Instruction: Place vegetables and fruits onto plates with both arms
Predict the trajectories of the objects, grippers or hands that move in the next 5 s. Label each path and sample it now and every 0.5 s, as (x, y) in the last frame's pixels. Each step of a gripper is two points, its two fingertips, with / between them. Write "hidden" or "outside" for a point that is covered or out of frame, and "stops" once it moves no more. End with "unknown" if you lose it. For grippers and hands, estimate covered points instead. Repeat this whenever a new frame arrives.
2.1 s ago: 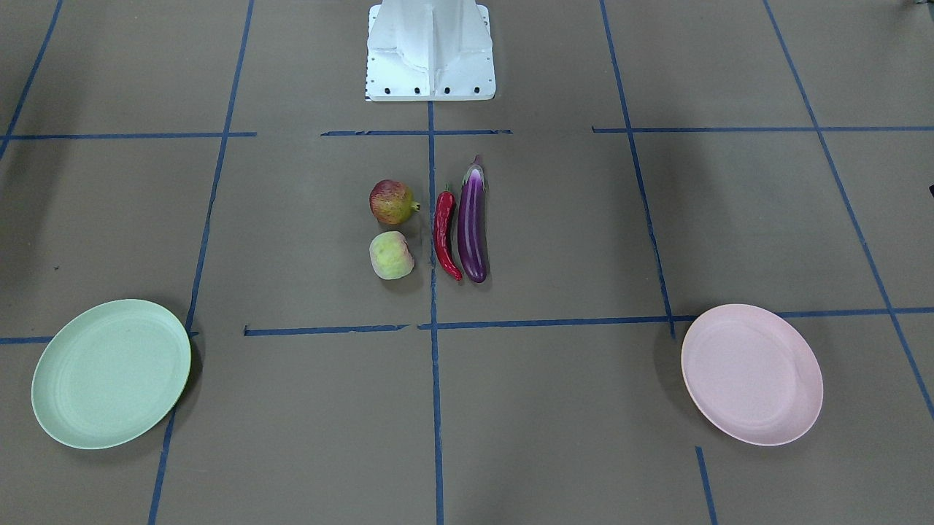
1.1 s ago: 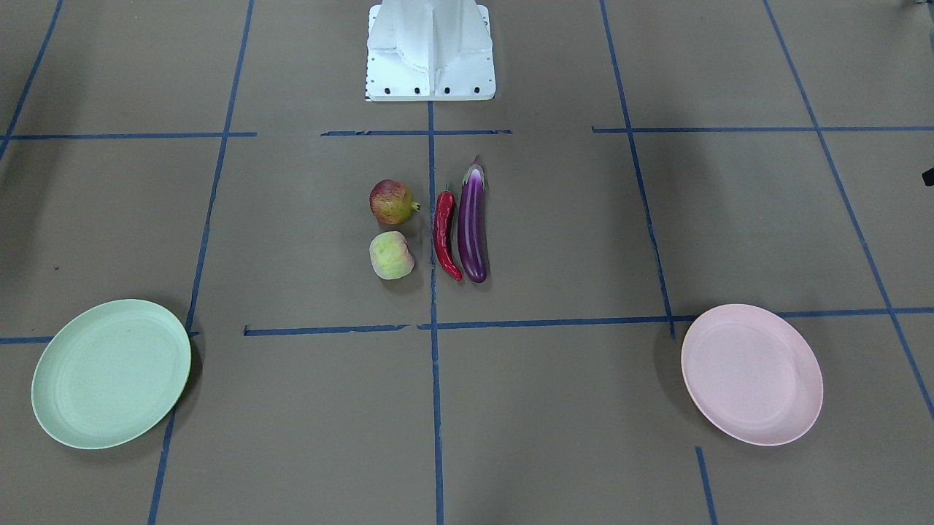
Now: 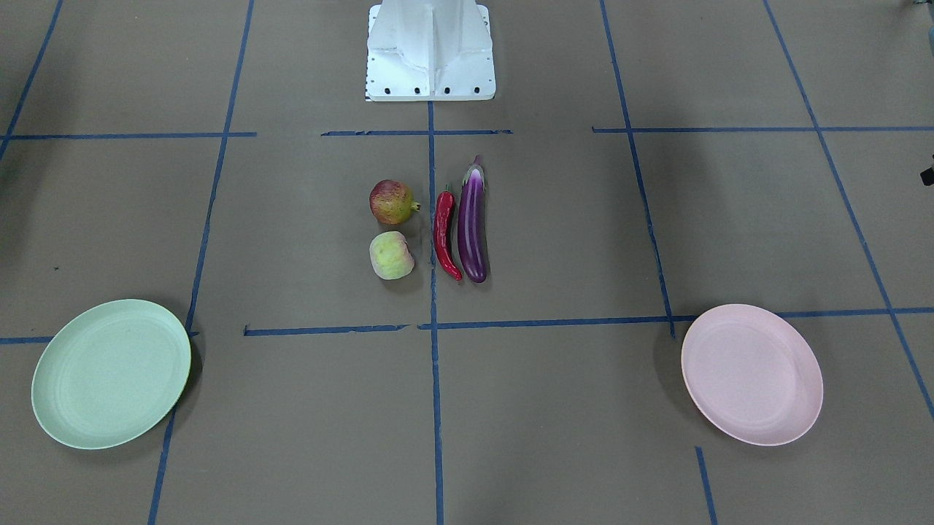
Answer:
red-green pomegranate: (393, 203) (393, 203) (393, 203) (393, 203) (393, 203) (395, 202) (398, 201) (392, 200) (378, 198) (314, 220) (216, 266)
robot's left gripper: outside/(927, 179) outside/(926, 178) outside/(926, 178) outside/(910, 182) outside/(897, 184) outside/(895, 184) outside/(893, 181) outside/(891, 171) outside/(889, 165) (919, 183)/(865, 172) (835, 210)/(782, 196)
robot's right gripper: outside (8, 228)/outside (182, 228)/(136, 235) (325, 219)/(277, 222) (384, 209)/(334, 206) (401, 198)/(352, 194) (418, 203)/(370, 199) (419, 208)/(375, 204) (416, 207)/(376, 203) (345, 211)/(303, 207) (209, 290)/(160, 283)

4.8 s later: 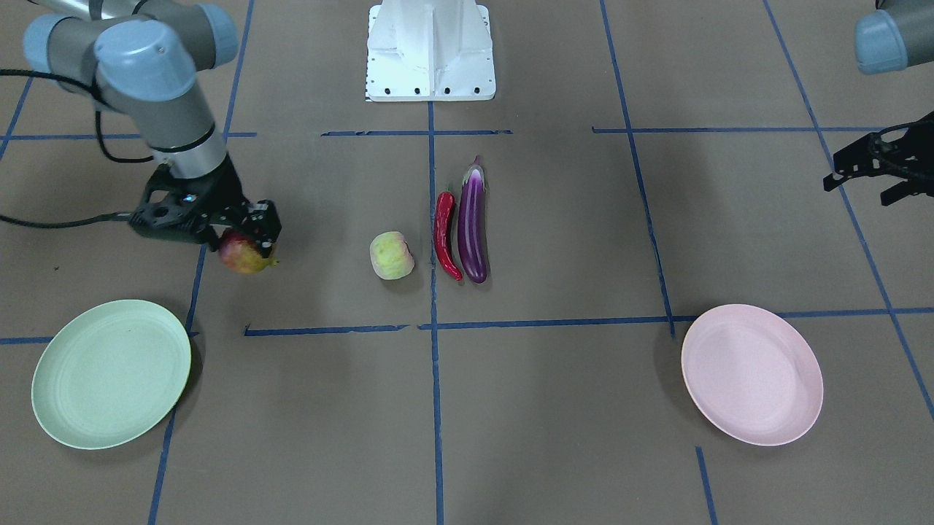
red-green pomegranate: (244, 249) (173, 292) (130, 322) (90, 351) (67, 367) stops
pale green peach: (391, 255) (391, 255) (391, 255) (391, 255) (391, 255) (391, 255) (391, 255) (391, 255) (393, 256) (359, 273) (314, 295)
purple eggplant: (471, 223) (471, 223) (471, 223) (471, 223) (471, 223) (471, 223) (535, 262) (615, 313) (670, 340) (709, 360) (744, 379)
robot's left gripper: (878, 200)/(824, 187) (735, 214)/(686, 200) (606, 225)/(557, 209) (530, 218)/(482, 202) (497, 212)/(453, 197) (484, 210)/(463, 205) (503, 231)/(484, 228) (600, 279)/(581, 278) (656, 303)/(638, 302) (696, 327)/(677, 327) (752, 350)/(734, 352)
robot's right gripper: (264, 256)/(218, 250) (135, 335)/(82, 325) (96, 363)/(42, 353) (99, 371)/(37, 361) (105, 355)/(44, 349) (160, 335)/(103, 327) (314, 277)/(266, 263) (396, 250)/(351, 235) (416, 260)/(372, 244) (417, 269)/(375, 252) (392, 282)/(355, 265)

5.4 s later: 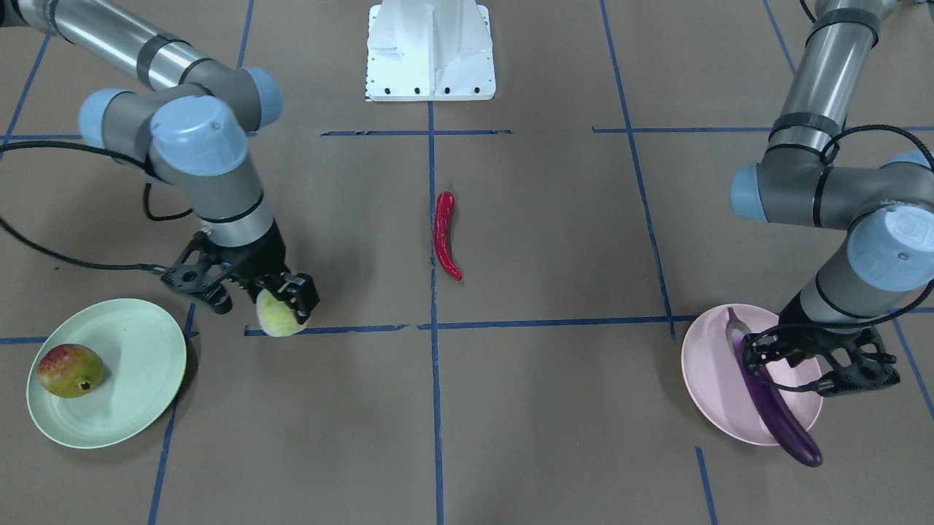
pale green peach: (282, 311) (218, 336) (154, 361) (125, 373) stops
red chili pepper: (444, 235) (444, 235) (444, 235) (444, 235) (444, 235) (448, 237) (523, 274) (598, 311) (671, 348) (700, 375) (728, 403)
robot's left gripper: (781, 361)/(748, 366) (742, 338)/(693, 349) (699, 328)/(651, 341) (565, 282)/(517, 288) (479, 232)/(431, 228) (473, 220)/(432, 214) (449, 216)/(437, 214) (494, 247)/(481, 245) (657, 317)/(643, 320) (731, 368)/(713, 371) (768, 369)/(712, 376)
robot's right gripper: (307, 318)/(268, 300) (176, 362)/(131, 343) (135, 378)/(89, 356) (154, 368)/(100, 345) (180, 344)/(126, 326) (184, 340)/(129, 322) (180, 341)/(126, 323) (141, 314)/(88, 295) (121, 240)/(71, 226) (124, 231)/(75, 217) (115, 229)/(66, 213)

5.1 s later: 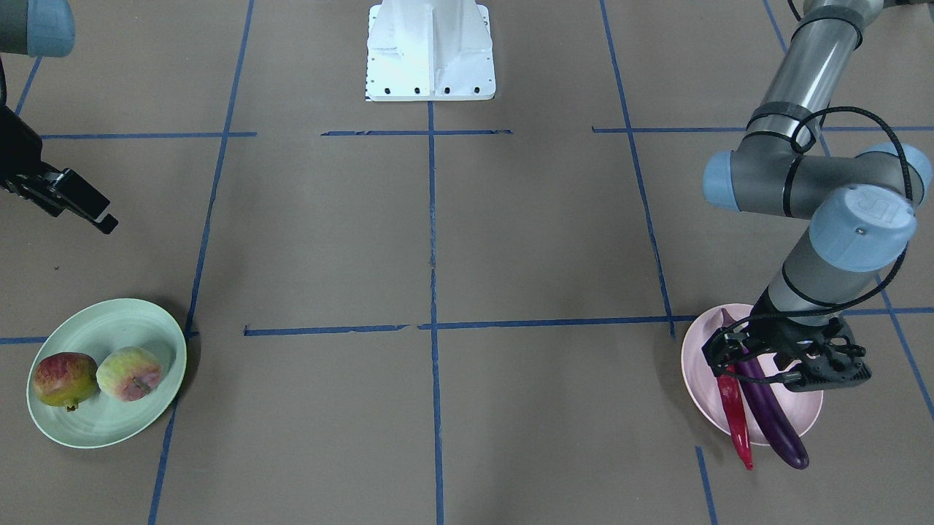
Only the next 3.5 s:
robot's left gripper: (775, 366)/(717, 371) (911, 344)/(847, 336) outside outside outside outside outside outside
robot's right gripper: (112, 229)/(63, 213) (74, 243)/(17, 235) outside outside outside outside outside outside

